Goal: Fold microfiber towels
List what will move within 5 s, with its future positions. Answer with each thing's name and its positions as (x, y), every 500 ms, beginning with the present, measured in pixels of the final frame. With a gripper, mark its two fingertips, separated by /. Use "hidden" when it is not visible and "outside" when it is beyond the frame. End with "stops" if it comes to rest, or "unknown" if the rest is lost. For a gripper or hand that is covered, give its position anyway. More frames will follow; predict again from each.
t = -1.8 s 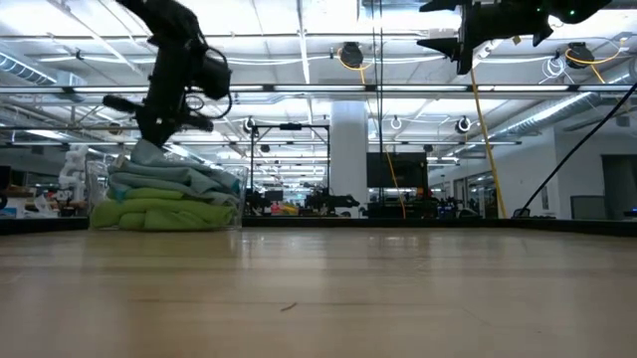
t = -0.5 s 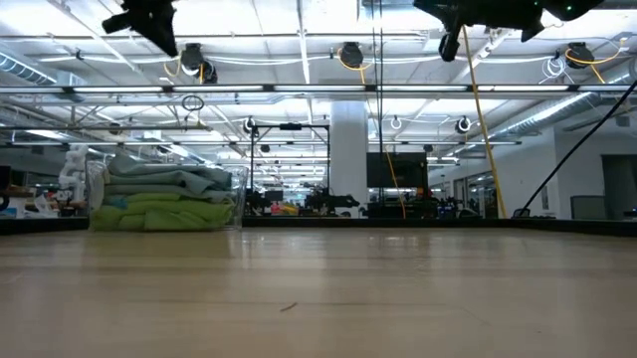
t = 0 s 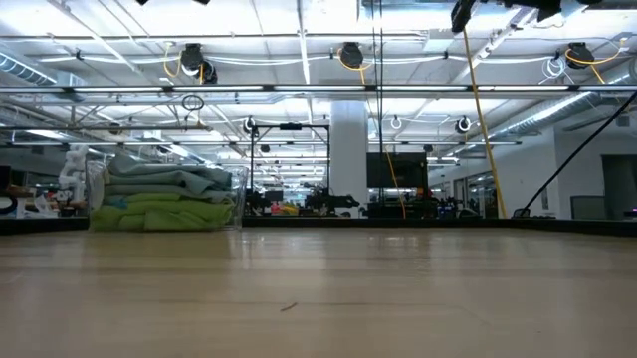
robot's left gripper: (210, 8)/(210, 8) outside (240, 19)/(240, 17) outside (239, 51)/(239, 51) (213, 84)/(213, 84) (191, 100)/(191, 99) (185, 86)/(185, 86) stops
robot's right gripper: outside outside outside outside (459, 44)/(459, 44) (467, 79)/(467, 79) (473, 83)/(473, 83) (487, 82)/(487, 82) (514, 57)/(514, 57) (516, 59)/(516, 59) (510, 94)/(510, 94)

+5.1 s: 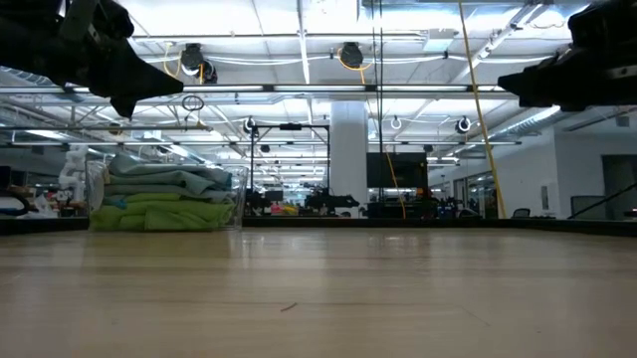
robot's left gripper: (185, 87)/(185, 87) (176, 112)/(176, 111) (166, 108)/(166, 108) (159, 89)/(159, 89) (152, 79)/(152, 79) (156, 88)/(156, 88) stops

